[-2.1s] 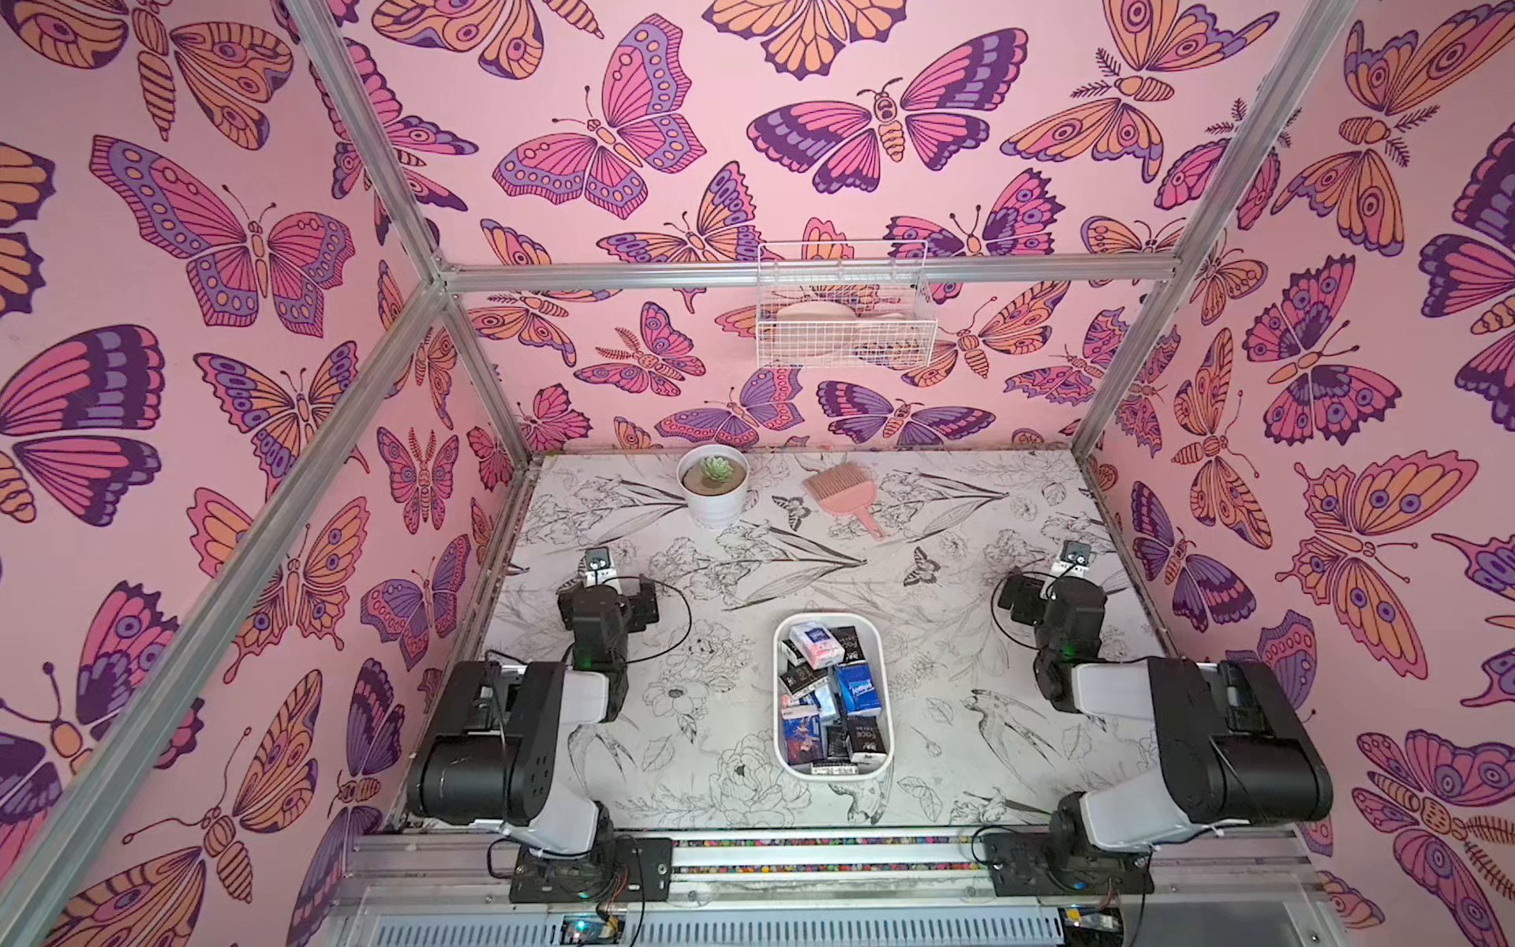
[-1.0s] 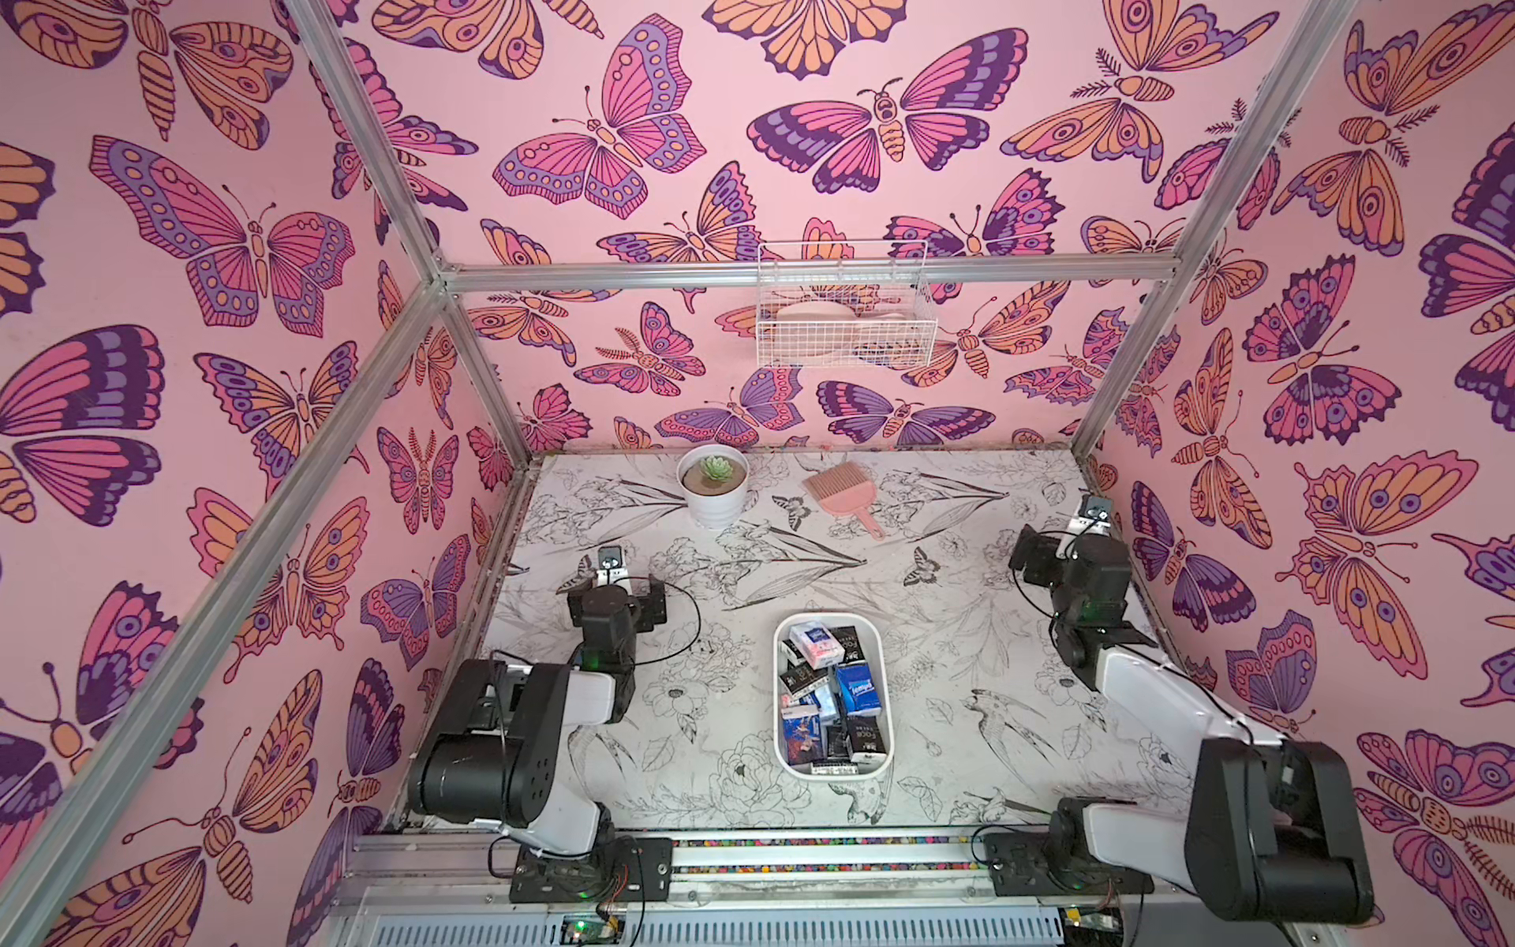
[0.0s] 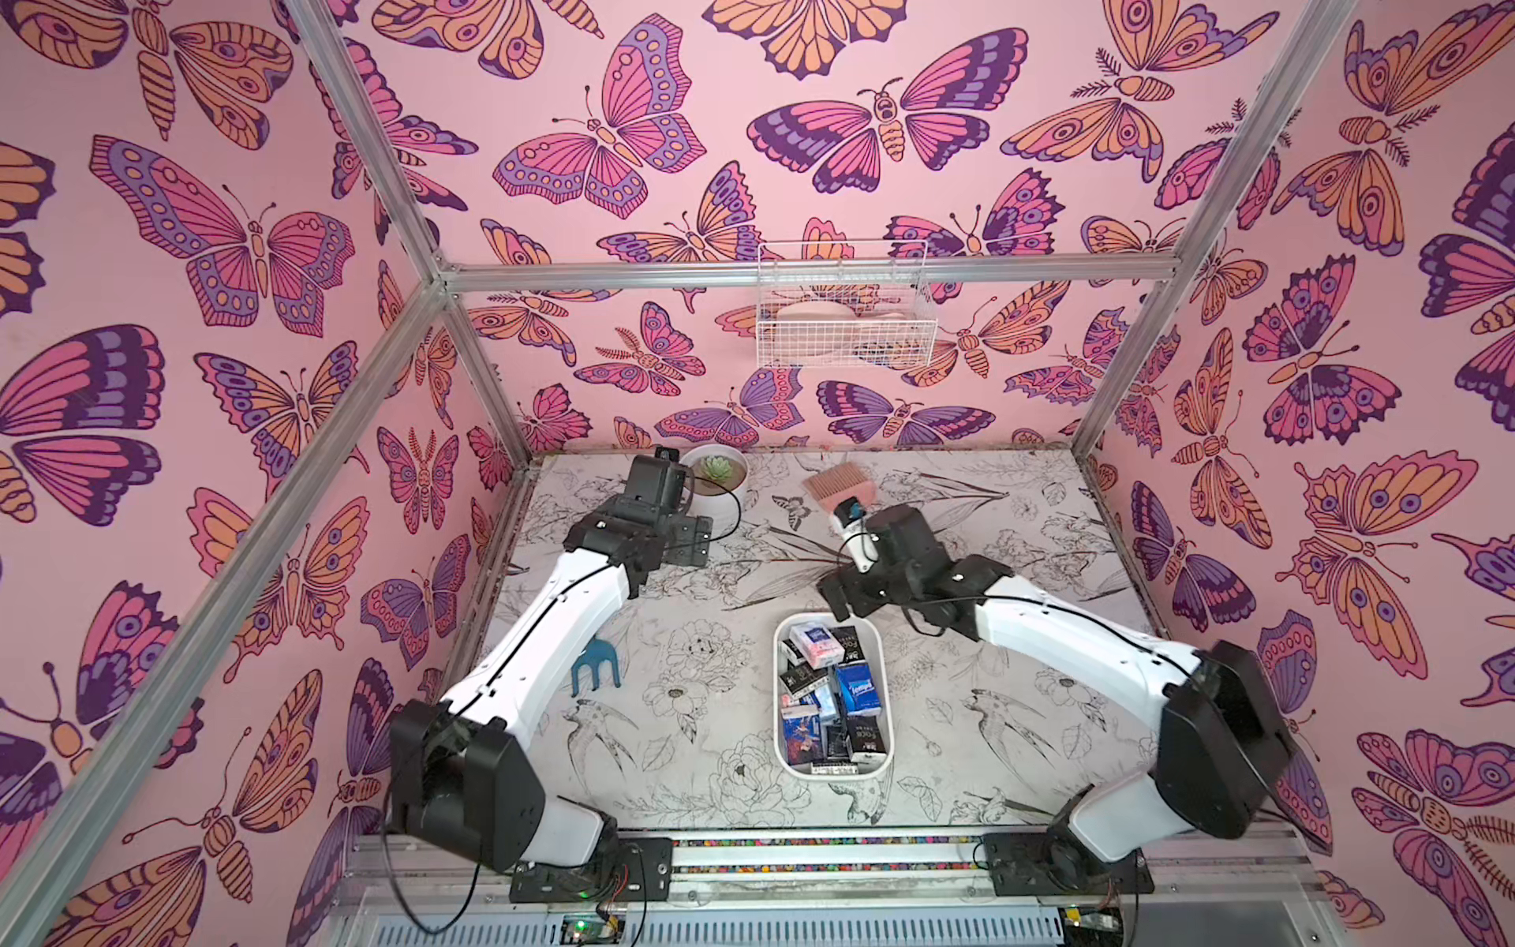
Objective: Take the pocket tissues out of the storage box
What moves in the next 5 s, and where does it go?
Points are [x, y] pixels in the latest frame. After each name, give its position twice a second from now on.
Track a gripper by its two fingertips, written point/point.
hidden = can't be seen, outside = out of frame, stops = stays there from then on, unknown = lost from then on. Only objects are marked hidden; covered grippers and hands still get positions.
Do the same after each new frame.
pink tissue pack with blue label: [817, 644] hidden hidden hidden hidden hidden [902, 578] [902, 578] [902, 578] hidden [902, 578]
left gripper: [649, 545]/[705, 549] [647, 560]/[701, 565] [646, 573]/[698, 578] [647, 575]/[699, 580] [649, 575]/[701, 580] [651, 575]/[703, 580] [654, 575]/[706, 580] stops
right gripper: [833, 618]/[857, 606] [812, 640]/[844, 626] [796, 658]/[833, 642] [812, 645]/[843, 632] [865, 602]/[896, 593] [884, 593]/[915, 585] [904, 569]/[921, 573] [897, 573]/[906, 588] [876, 556]/[888, 575] [821, 692]/[839, 716] [804, 727]/[821, 752]

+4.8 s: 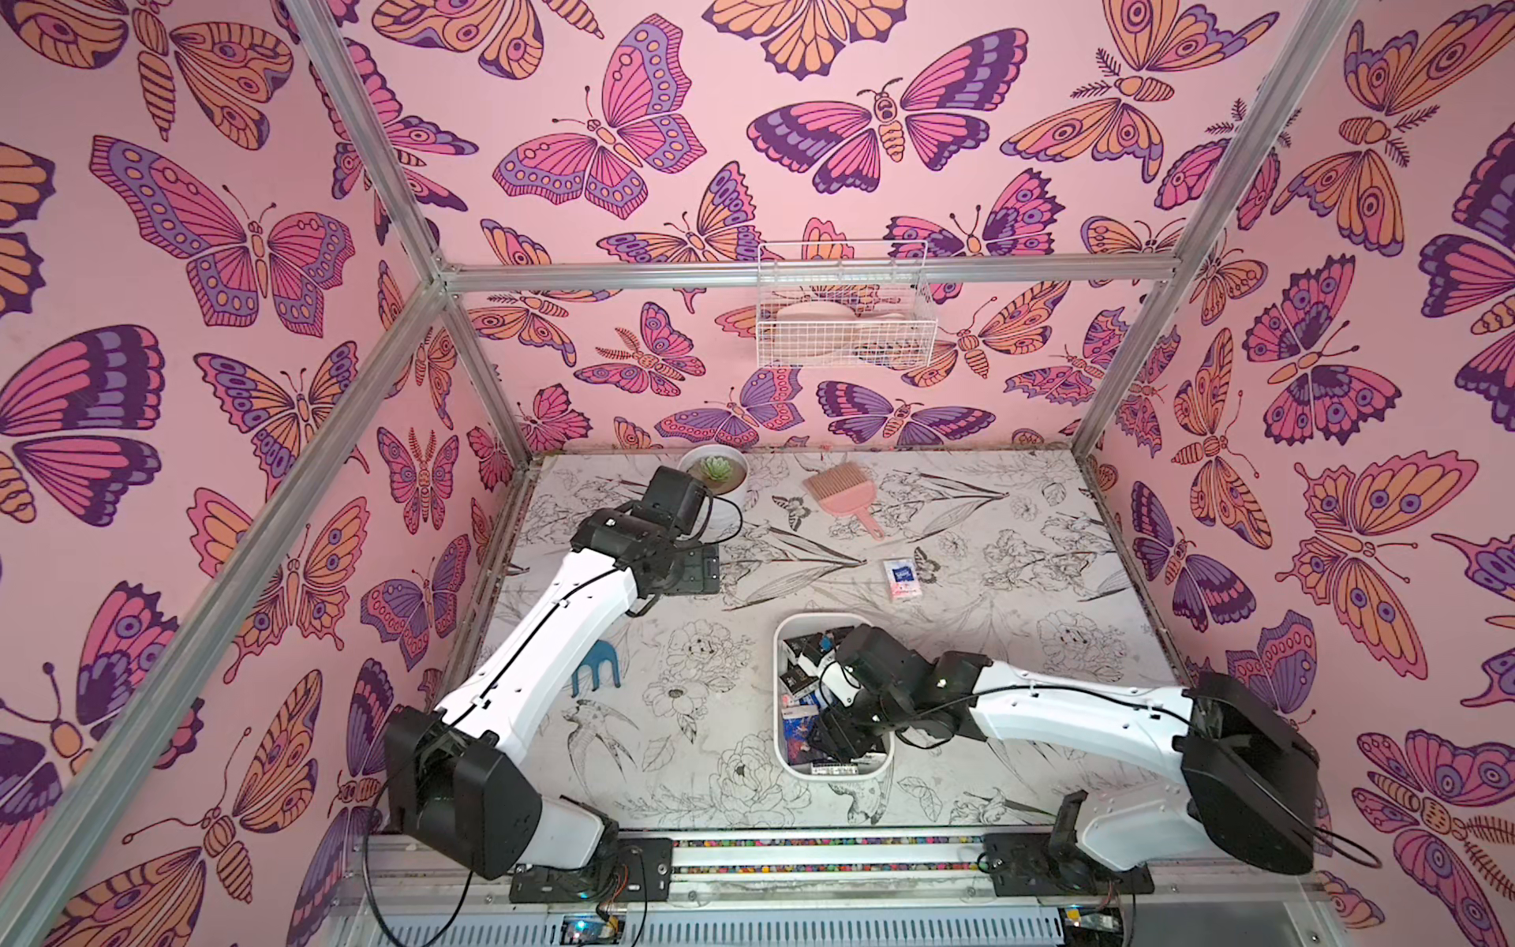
dark blue patterned tissue pack: [802, 739] [800, 736] [856, 653] [906, 603] [946, 602] [956, 601] [953, 591] [944, 587] [935, 583] hidden hidden
right gripper: [807, 729]/[824, 753] [800, 724]/[817, 750] [861, 646]/[874, 671] [913, 596]/[923, 619] [953, 589]/[957, 610] [964, 593]/[965, 612] [960, 590]/[962, 604] [951, 583]/[953, 598] [940, 582]/[942, 597] [904, 604]/[914, 619] [861, 630]/[883, 648]

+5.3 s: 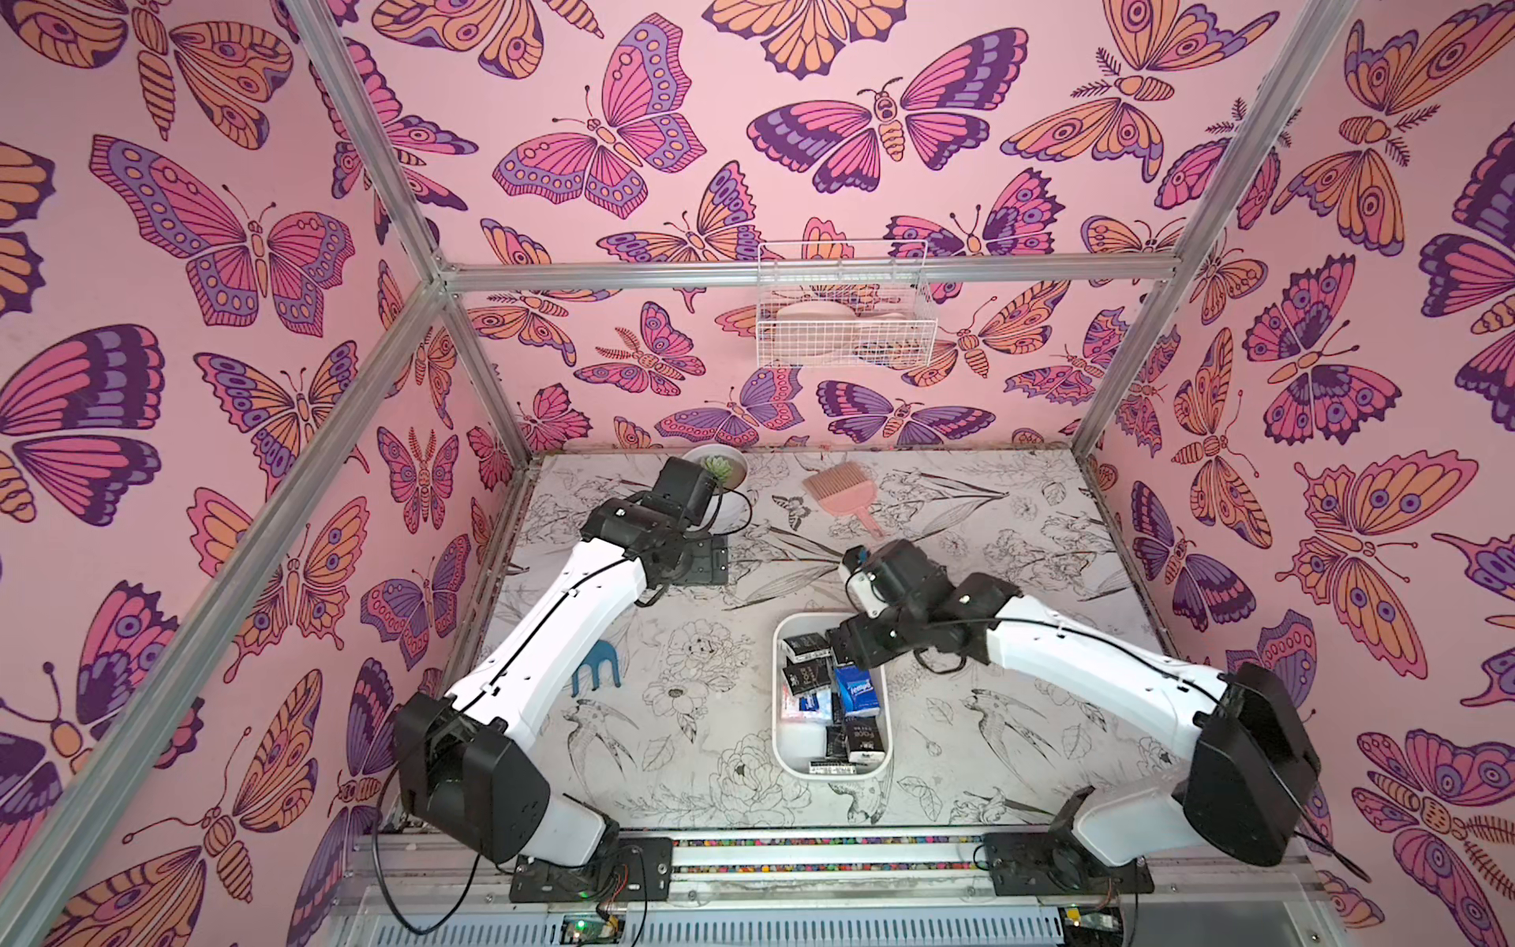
bright blue tissue pack: [857, 687] [857, 687] [857, 687] hidden hidden hidden [978, 633] [977, 629] [972, 617] [965, 597] [963, 591]
right gripper: [836, 646]/[864, 665] [834, 692]/[875, 686] [837, 703]/[874, 696] [839, 690]/[872, 683] [906, 653]/[939, 649] [954, 637]/[989, 634] [961, 631]/[995, 631] [969, 617]/[989, 625] [973, 609]/[985, 623] [968, 585]/[979, 599] [965, 579]/[977, 594]

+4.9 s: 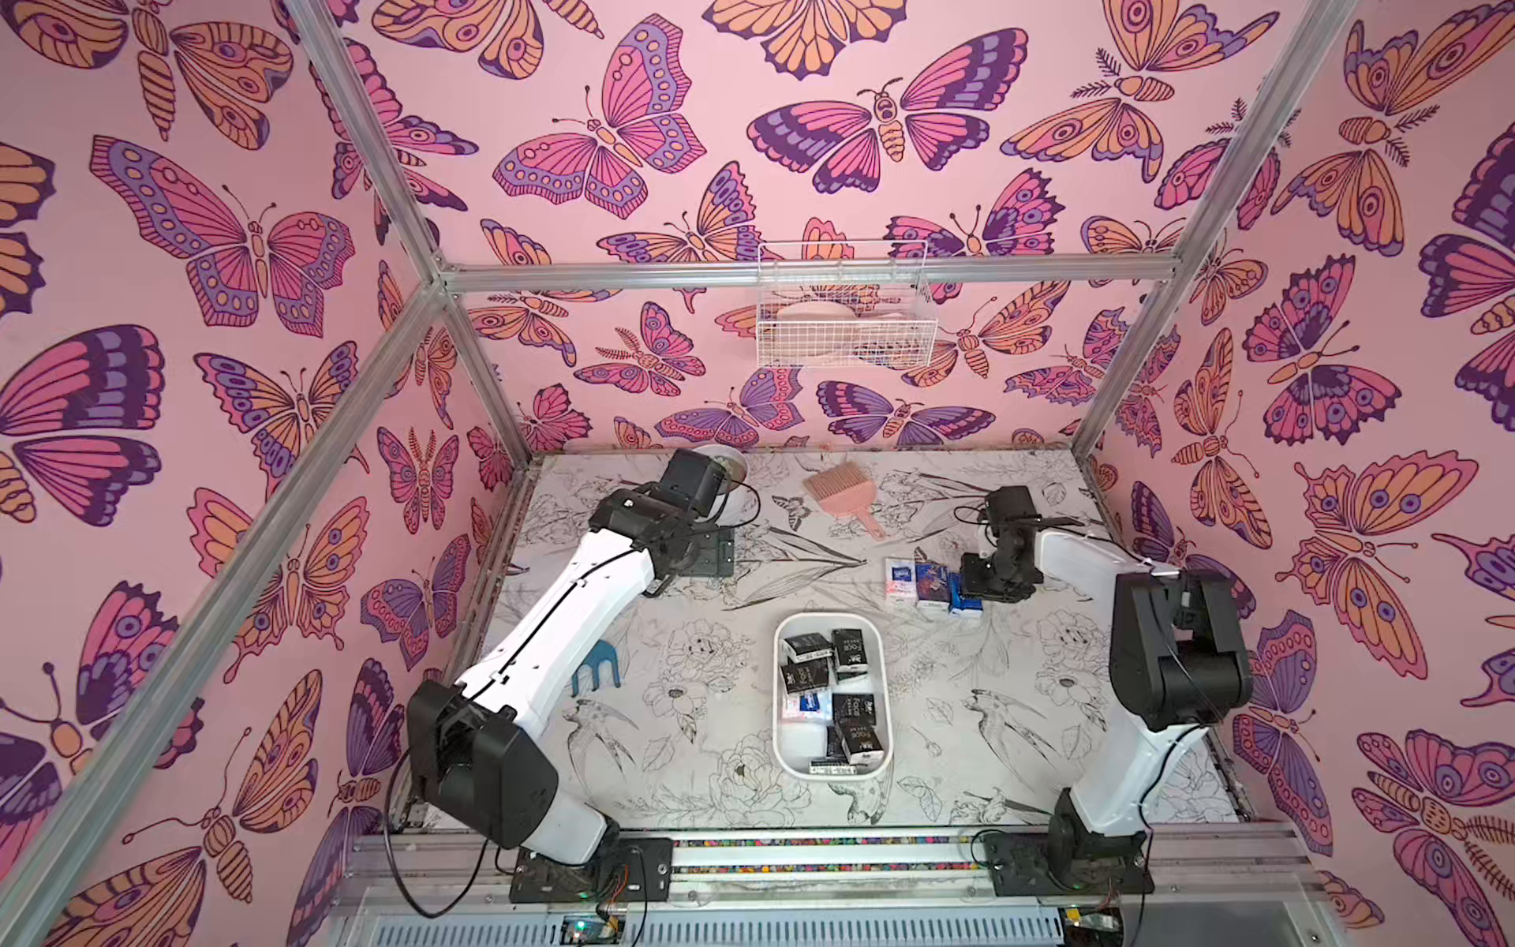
pink tissue pack with blue label: [807, 706] [807, 706] [807, 706] [807, 706] [807, 706] [805, 703] [801, 694] [805, 665] [851, 601] hidden hidden
right gripper: [966, 580]/[978, 594] [963, 578]/[975, 592] [932, 593]/[946, 609] [837, 645]/[858, 668] [804, 713]/[832, 732] [798, 707]/[823, 724] [794, 697]/[820, 715] [803, 676]/[828, 695] [853, 607]/[874, 624] [974, 573]/[993, 589] [996, 590]/[1023, 605]

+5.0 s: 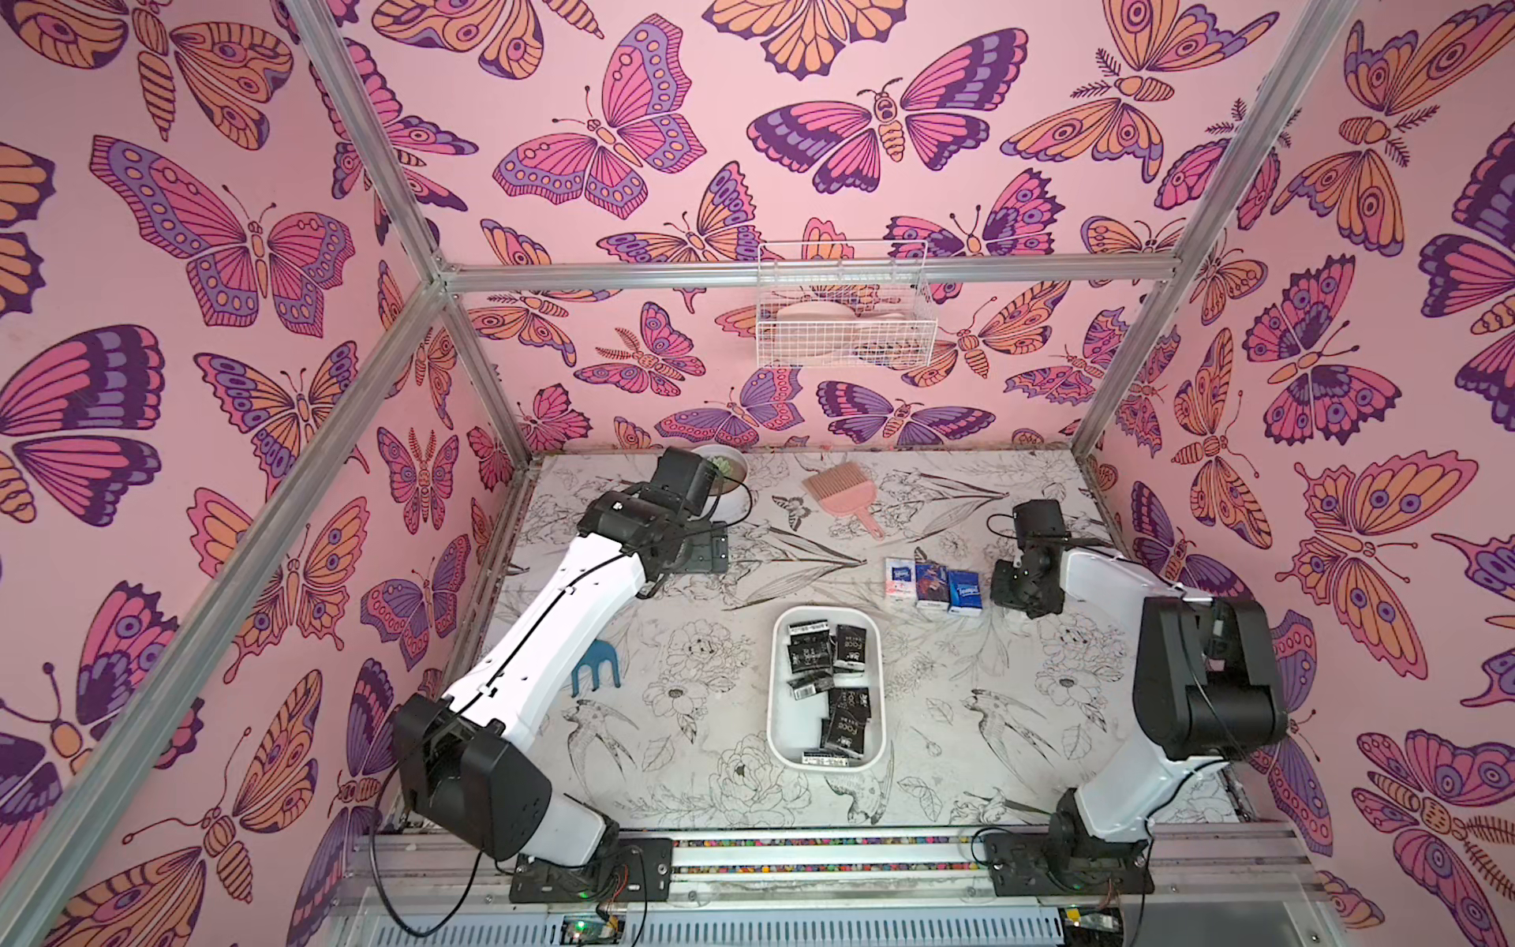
black tissue pack: [810, 679] [810, 679] [810, 679] [810, 679] [810, 679] [810, 679] [811, 682] [833, 655] [866, 630] [900, 626] [905, 632]
right gripper: [997, 592]/[1025, 606] [999, 578]/[1020, 590] [1006, 587]/[1018, 601] [998, 586]/[1010, 601] [957, 586]/[973, 603] [857, 617]/[881, 639] [805, 695]/[828, 712] [824, 656]/[846, 676] [857, 622]/[874, 645] [892, 616]/[902, 640] [901, 621]/[909, 645]

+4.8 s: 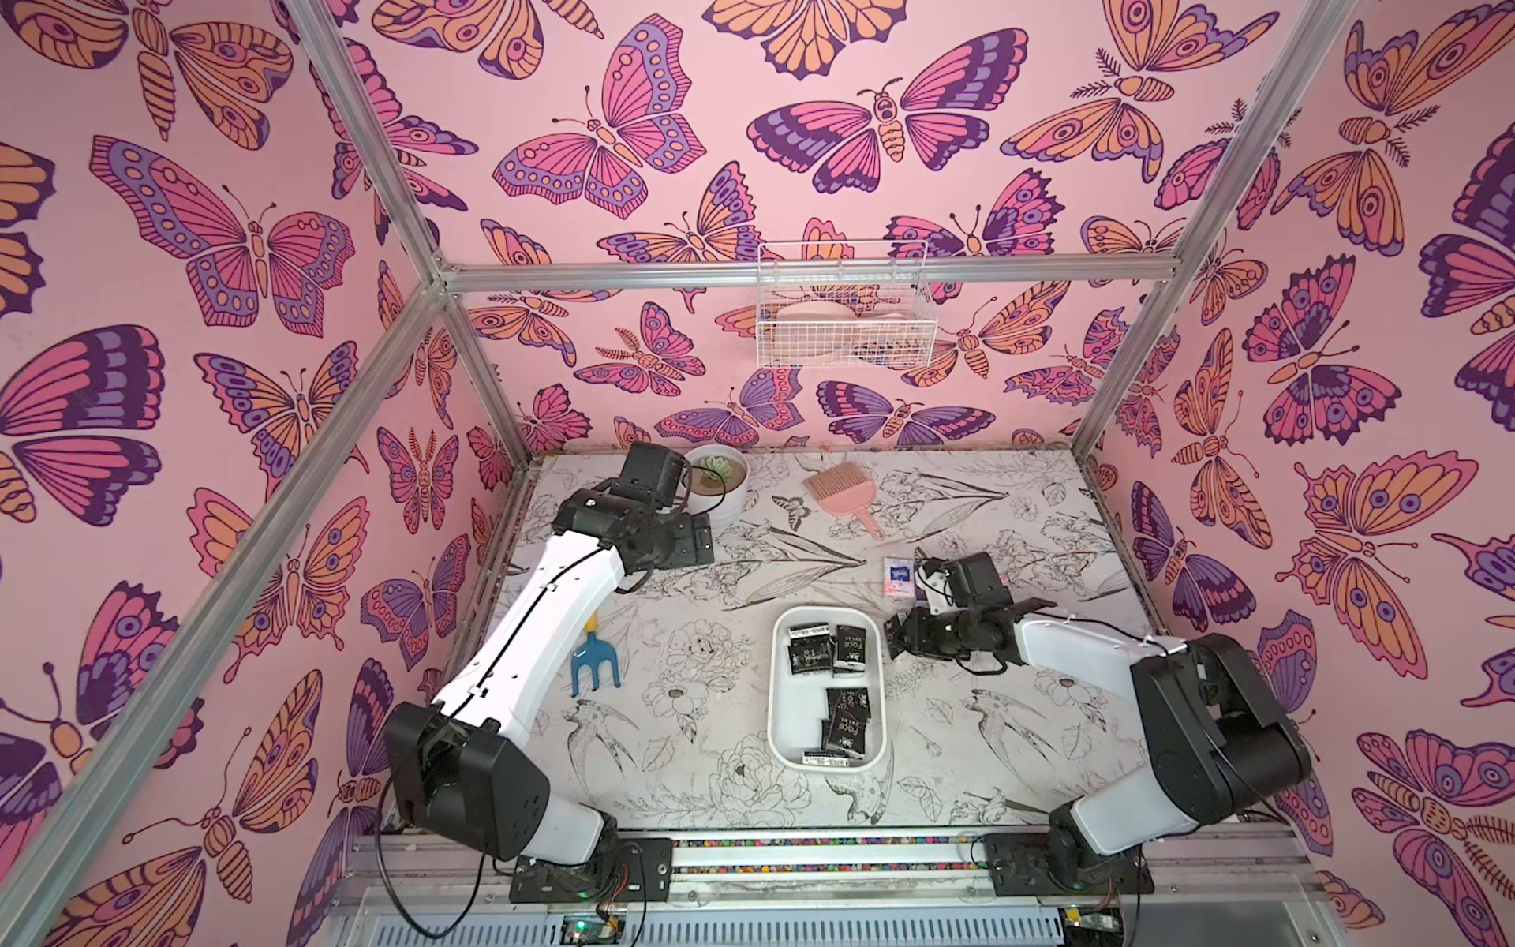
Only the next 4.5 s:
right gripper: [892, 623]/[902, 646] [913, 618]/[921, 642] [911, 621]/[916, 642] [897, 616]/[904, 634] [871, 632]/[889, 642] [846, 649]/[875, 651] [833, 658]/[866, 653] [831, 656]/[862, 651] [826, 651]/[859, 646] [896, 660]/[929, 656]

